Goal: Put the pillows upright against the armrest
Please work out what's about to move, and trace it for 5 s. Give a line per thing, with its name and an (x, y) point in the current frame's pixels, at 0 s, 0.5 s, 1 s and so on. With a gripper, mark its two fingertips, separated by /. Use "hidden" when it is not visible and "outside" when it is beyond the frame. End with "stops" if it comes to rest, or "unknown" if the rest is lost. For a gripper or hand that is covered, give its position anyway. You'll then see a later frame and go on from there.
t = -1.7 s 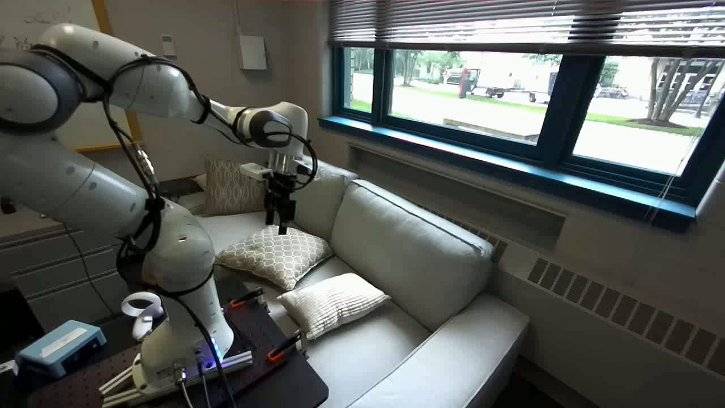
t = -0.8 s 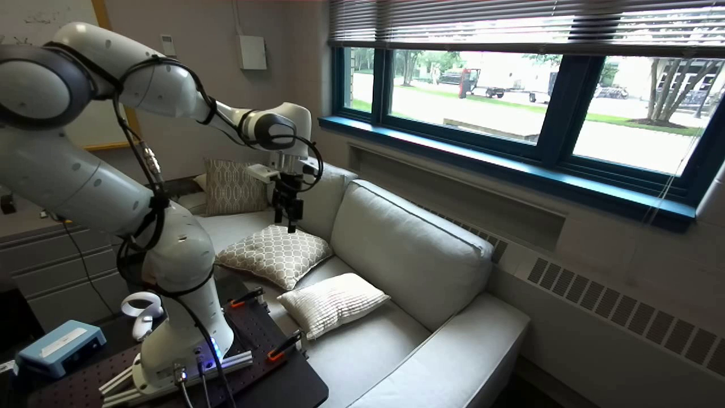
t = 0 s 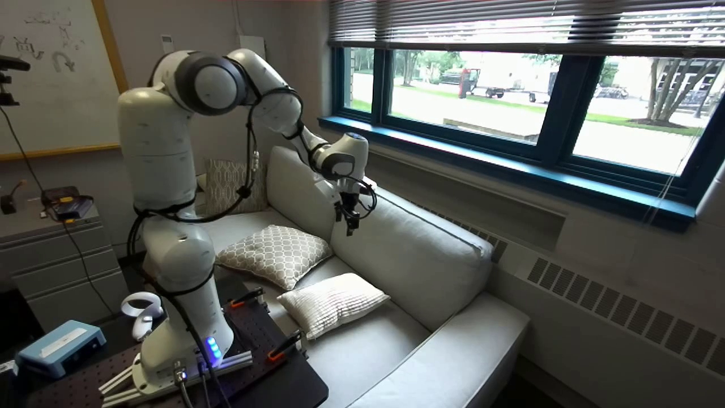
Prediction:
white ribbed pillow: (333, 304) (333, 304) (333, 304) (333, 304) (333, 304) (333, 304) (332, 304) (330, 303) (327, 298) (328, 293) (343, 292)
gripper: (349, 234)/(339, 221) (358, 251)/(350, 237) (361, 255)/(352, 241) (376, 264)/(368, 250) (382, 294)/(379, 277) (365, 306)/(367, 288) (360, 305)/(366, 288) (352, 306)/(359, 290) (348, 290)/(350, 282) (350, 280)/(350, 280) (369, 271)/(369, 271)

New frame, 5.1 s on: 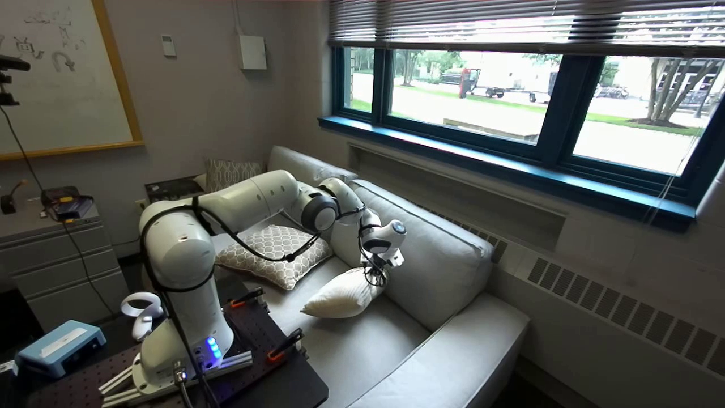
white ribbed pillow: (346, 292) (363, 313) (364, 314) (364, 314) (364, 314) (364, 314) (364, 314) (363, 313) (359, 312) (360, 314) (361, 317)
gripper: (372, 272)/(372, 271) (387, 284)/(388, 284) (373, 291)/(374, 286) (375, 298)/(375, 285) (382, 292)/(376, 282) (386, 293)/(375, 285) (399, 293)/(383, 287) (399, 303)/(381, 297) (385, 302)/(367, 296) (374, 305)/(366, 302) (376, 305)/(375, 304)

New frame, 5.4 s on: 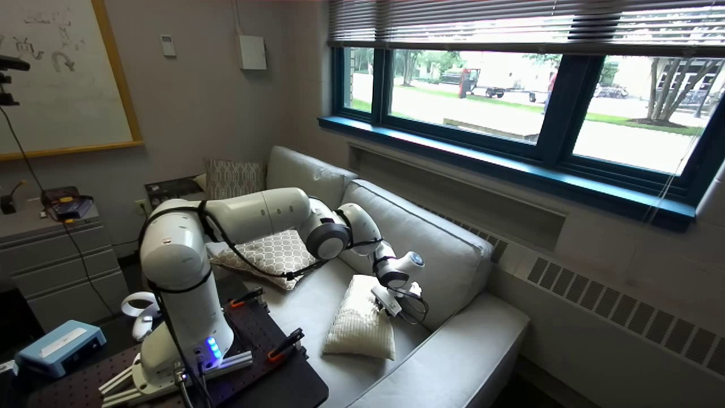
white ribbed pillow: (361, 320) (361, 317) (364, 315) (379, 308) (387, 295) (389, 294) (394, 310) (389, 321) (395, 332) stops
gripper: (381, 316)/(380, 314) (382, 311)/(381, 309) (380, 305)/(380, 303) (377, 301)/(377, 299) (385, 278)/(384, 276) (395, 277)/(394, 275) (403, 289)/(401, 288) (398, 303)/(396, 301) (408, 314)/(406, 313) (411, 320)/(409, 318) (418, 322)/(411, 314)

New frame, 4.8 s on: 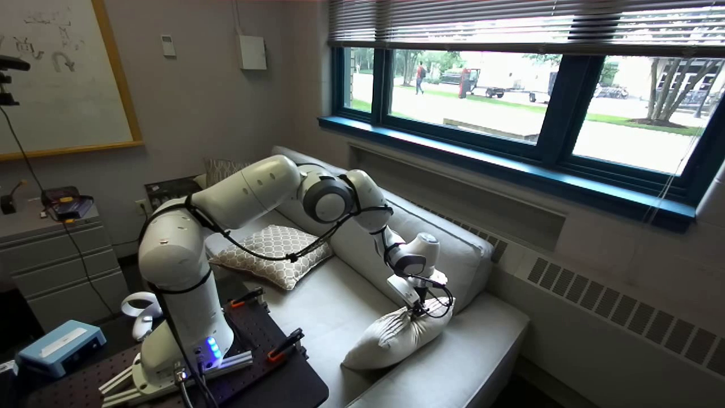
gripper: (414, 320)/(410, 316) (427, 324)/(414, 311) (441, 318)/(425, 304) (445, 287)/(428, 275) (401, 254)/(387, 245) (353, 247)/(339, 239) (338, 255)/(325, 247) (346, 264)/(333, 255) (345, 277)/(332, 265) (332, 277)/(322, 263) (317, 270)/(308, 256)

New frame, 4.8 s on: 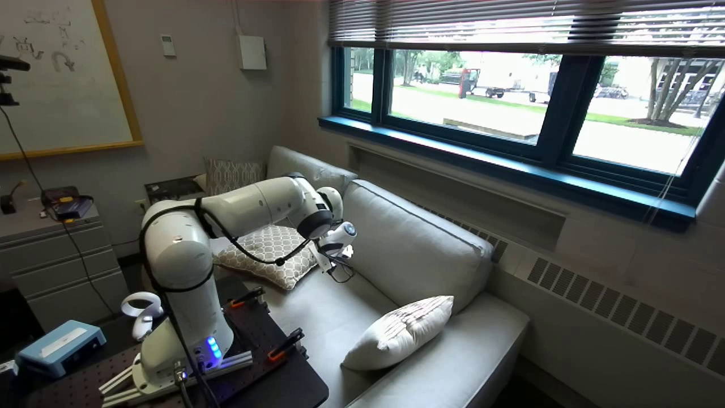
gripper: (324, 271)/(315, 257) (308, 270)/(299, 256) (298, 279)/(290, 265) (291, 283)/(283, 267) (303, 284)/(296, 269) (304, 282)/(297, 267) (297, 273)/(291, 257) (300, 276)/(294, 260) (296, 276)/(290, 262) (282, 276)/(278, 263) (275, 273)/(273, 269)

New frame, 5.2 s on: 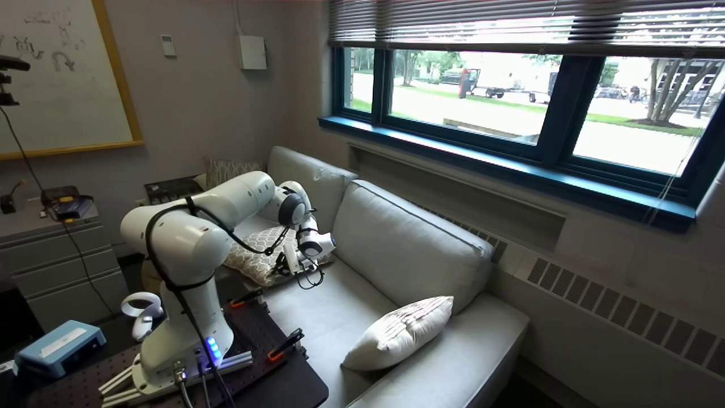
beige lattice-patterned pillow: (271, 255) (272, 254) (274, 252) (275, 250) (278, 248) (288, 248) (303, 270) (310, 287) stops
gripper: (273, 271)/(273, 270) (275, 268)/(274, 267) (282, 262)/(282, 261) (280, 258)/(280, 257) (281, 238)/(281, 237) (305, 220)/(305, 219) (334, 209)/(334, 208) (346, 219)/(346, 217) (320, 232)/(318, 220) (311, 234)/(307, 218) (326, 233)/(320, 218)

